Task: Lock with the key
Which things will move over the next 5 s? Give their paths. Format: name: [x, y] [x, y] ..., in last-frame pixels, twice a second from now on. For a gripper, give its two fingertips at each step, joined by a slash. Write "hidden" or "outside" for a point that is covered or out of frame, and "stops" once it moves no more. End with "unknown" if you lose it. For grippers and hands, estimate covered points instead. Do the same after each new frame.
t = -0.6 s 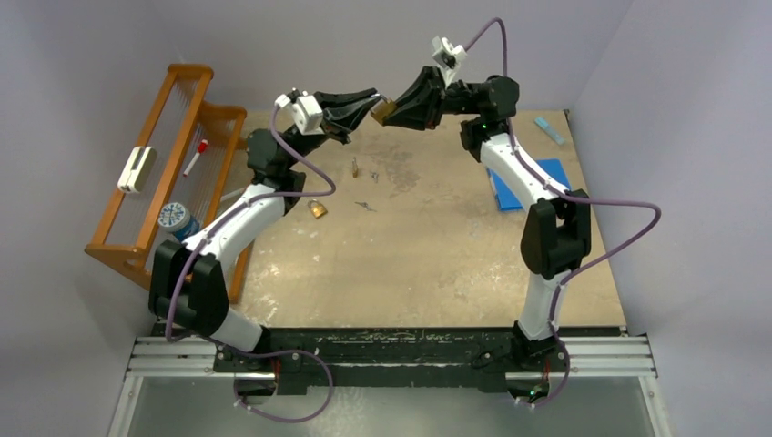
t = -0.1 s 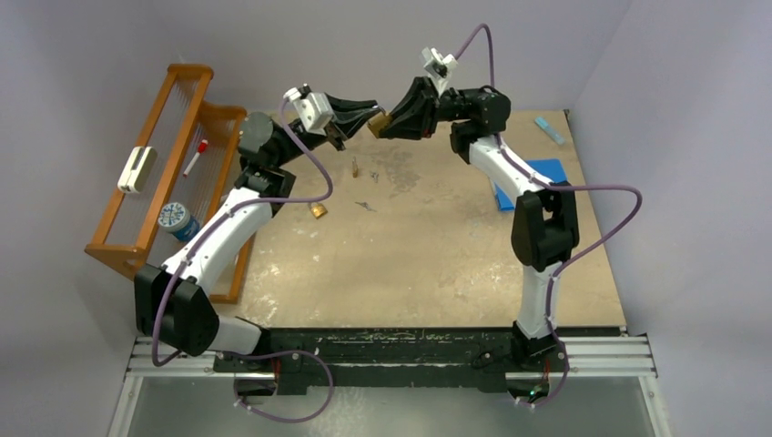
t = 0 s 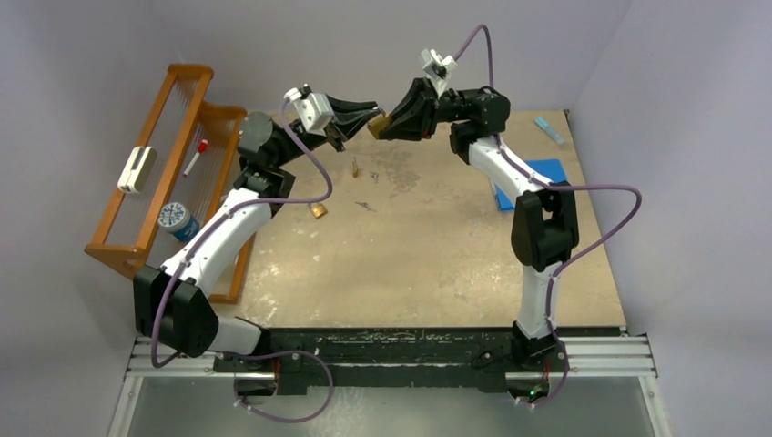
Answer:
brass padlock: [379, 123] [379, 137] [380, 150] [377, 146] [374, 141] [374, 138] [354, 120] [341, 151] [333, 202] [324, 226] [330, 233]
small silver key: hidden hidden hidden hidden hidden hidden [379, 174] [379, 178] [376, 189] [370, 207] [362, 224]
robot's left gripper: [380, 111]/[381, 114] [385, 132]/[386, 133] [383, 137]/[384, 139] [380, 129]/[381, 130] [377, 123]/[378, 125] [377, 119]/[378, 121] [354, 103]/[355, 105] [305, 125]/[307, 125] [322, 189]/[324, 189] [316, 211]/[318, 211] [322, 217]/[324, 217]
robot's right gripper: [377, 135]/[375, 130] [380, 159]/[364, 124] [390, 159]/[391, 119] [390, 153]/[396, 123] [384, 150]/[386, 132] [374, 147]/[374, 143] [377, 164]/[377, 164] [386, 170]/[386, 170] [382, 194]/[382, 194] [375, 214]/[376, 213] [364, 229]/[364, 229]

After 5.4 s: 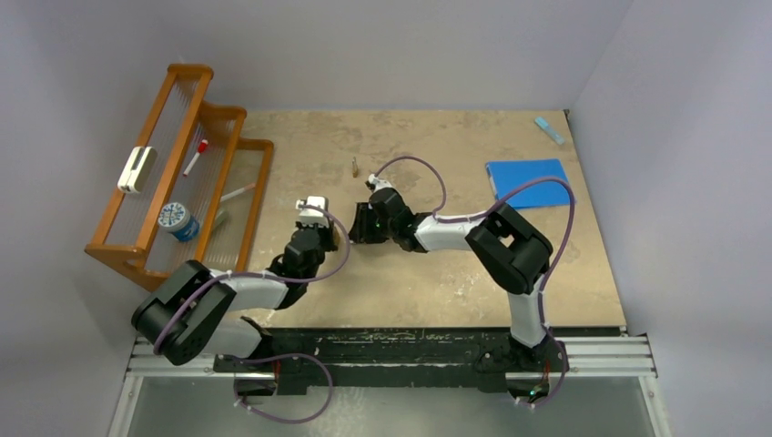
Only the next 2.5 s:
robot's left gripper: [329, 219]/[331, 219] [323, 215]/[342, 217] [306, 208]/[334, 207] [289, 216]/[316, 212] [271, 219]/[298, 211] [253, 220]/[281, 206]
robot's right gripper: [350, 237]/[360, 236] [350, 238]/[375, 236] [369, 238]/[397, 236] [384, 236]/[405, 232] [404, 221]/[433, 217] [437, 199]/[469, 202]

